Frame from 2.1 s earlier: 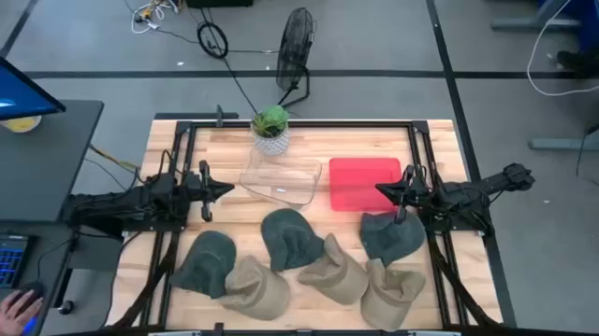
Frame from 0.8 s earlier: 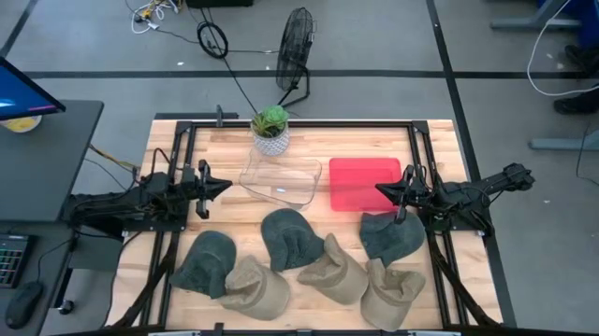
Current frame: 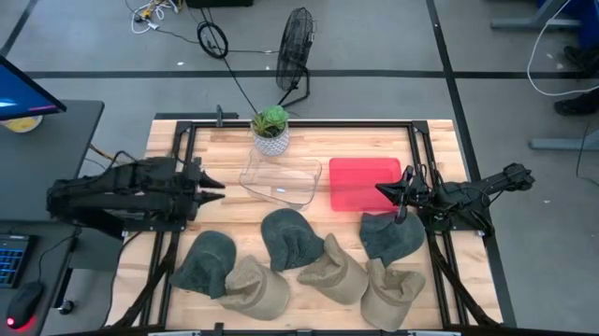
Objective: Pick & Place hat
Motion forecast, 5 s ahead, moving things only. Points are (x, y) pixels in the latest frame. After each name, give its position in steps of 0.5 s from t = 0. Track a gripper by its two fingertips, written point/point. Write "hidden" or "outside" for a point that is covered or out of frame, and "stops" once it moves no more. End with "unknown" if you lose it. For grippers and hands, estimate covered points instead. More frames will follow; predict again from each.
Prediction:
dark green cap: (206, 265) (206, 265) (206, 265) (206, 265) (206, 265) (207, 267) (208, 268) (217, 266) (237, 224) (262, 181) (275, 168)
robot's left gripper: (227, 189)/(226, 197) (225, 226)/(224, 233) (216, 255)/(216, 261) (205, 267)/(206, 273) (208, 268)/(208, 275) (205, 256)/(205, 265) (208, 256)/(208, 267) (215, 260)/(216, 261) (233, 223)/(233, 223) (255, 182)/(256, 182) (274, 160)/(275, 160)
robot's right gripper: (376, 186)/(376, 186) (376, 187)/(376, 185) (381, 189)/(381, 180) (364, 192)/(365, 180) (339, 192)/(341, 181) (326, 197)/(327, 187) (324, 198)/(325, 189) stops

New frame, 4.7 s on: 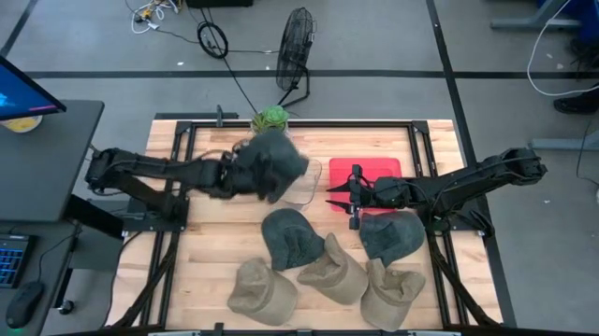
dark green cap: (272, 164) (277, 170) (283, 176) (281, 178) stops
robot's left gripper: (266, 161)/(267, 161) (287, 166)/(288, 166) (282, 174)/(282, 174) (271, 181)/(272, 181) (266, 181)/(271, 182) (266, 177)/(271, 179) (276, 203)/(279, 208) (289, 231)/(292, 237) (285, 235)/(288, 240) (284, 236)/(284, 236) (284, 232)/(284, 232)
robot's right gripper: (326, 201)/(327, 191) (327, 202)/(328, 193) (330, 204)/(331, 195) (331, 204)/(331, 195) (331, 205)/(332, 196) (331, 205)/(332, 196) (331, 215)/(331, 203) (333, 221)/(332, 207) stops

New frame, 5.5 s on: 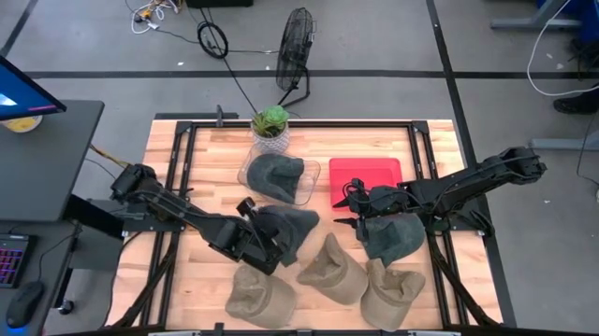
dark green cap: (285, 231) (282, 189) (280, 174) stops
robot's left gripper: (281, 218)/(281, 218) (275, 165)/(275, 165) (279, 170)/(279, 170) (279, 171)/(280, 174) (276, 197)/(280, 205) (257, 205)/(259, 207) (254, 194)/(254, 194) (254, 183)/(254, 183) (255, 192)/(255, 192) (270, 160)/(270, 160) (263, 174)/(263, 174)

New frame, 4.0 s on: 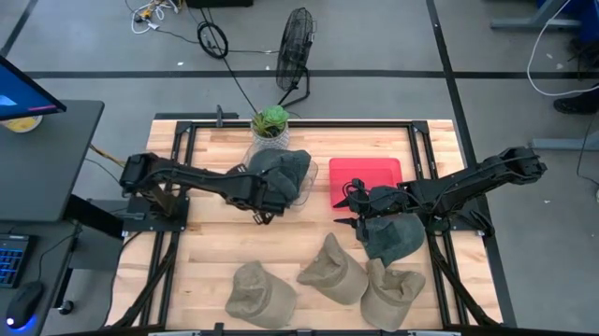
dark green cap: (391, 236) (391, 236) (391, 236) (391, 236) (392, 237) (393, 238) (392, 242) (378, 238) (351, 212) (341, 200) (332, 201)
robot's left gripper: (255, 192)/(255, 192) (270, 160)/(270, 160) (263, 174)/(263, 174) (265, 173)/(265, 173) (269, 170)/(269, 171) (266, 160)/(270, 167) (267, 158)/(271, 165) (267, 158)/(271, 165) (271, 158)/(275, 165) (298, 182)/(301, 188) (303, 184)/(305, 191)
robot's right gripper: (334, 221)/(333, 208) (334, 221)/(333, 208) (334, 221)/(333, 208) (337, 221)/(336, 208) (379, 228)/(386, 218) (393, 233)/(402, 225) (401, 231)/(403, 229) (385, 238)/(385, 238) (347, 201)/(347, 200) (337, 195)/(337, 195) (327, 198)/(327, 198)

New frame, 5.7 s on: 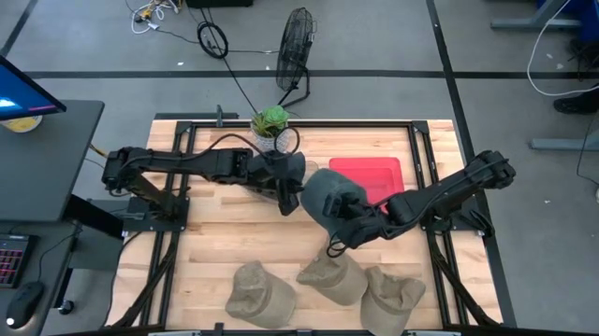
dark green cap: (333, 202) (331, 193) (330, 191) (330, 191) (323, 178) (307, 164) (282, 165) (280, 171) (278, 173) stops
robot's left gripper: (302, 187)/(304, 191) (307, 187)/(309, 192) (306, 174)/(308, 182) (306, 175)/(309, 184) (310, 188)/(311, 189) (295, 176)/(296, 177) (265, 171)/(266, 172) (272, 186)/(273, 187) (264, 186)/(267, 191) (238, 192)/(243, 197) (273, 156)/(276, 160)
robot's right gripper: (328, 200)/(328, 200) (324, 191)/(324, 191) (325, 194)/(324, 194) (325, 191)/(324, 191) (324, 187)/(323, 186) (340, 188)/(338, 180) (344, 188)/(343, 180) (342, 190)/(341, 181) (338, 194)/(337, 186) (335, 196)/(334, 188) (328, 195)/(326, 186)

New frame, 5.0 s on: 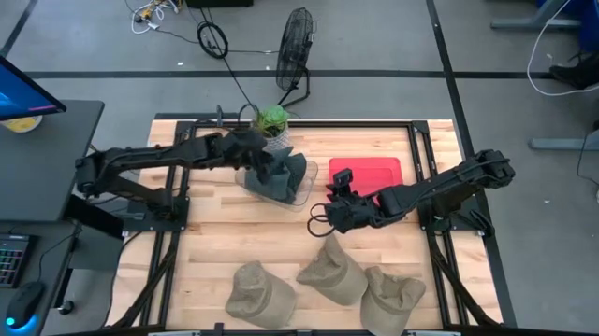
dark green cap: (274, 179) (270, 188) (266, 188) stops
dark green cap: (277, 176) (272, 185) (269, 186) (266, 184) stops
dark green cap: (274, 173) (272, 183) (270, 184) stops
beige cap: (335, 273) (335, 273) (335, 273) (335, 273) (335, 273) (335, 273) (335, 270) (334, 265) (340, 244) (364, 182) (378, 171)
clear plastic container: (277, 178) (272, 187) (268, 187) (265, 185) stops
robot's left gripper: (273, 156)/(276, 160) (271, 178)/(271, 178) (267, 181)/(267, 181) (270, 174)/(270, 174) (275, 175)/(276, 175) (277, 176)/(277, 177) (282, 183)/(282, 184) (286, 179)/(288, 187) stops
robot's right gripper: (328, 195)/(326, 186) (327, 193)/(325, 184) (327, 187)/(326, 178) (328, 190)/(327, 181) (335, 235)/(330, 225) (343, 276)/(333, 264) (345, 279)/(333, 266) (338, 271)/(334, 267) (347, 248)/(347, 248) (364, 192)/(364, 192) (378, 173)/(379, 173)

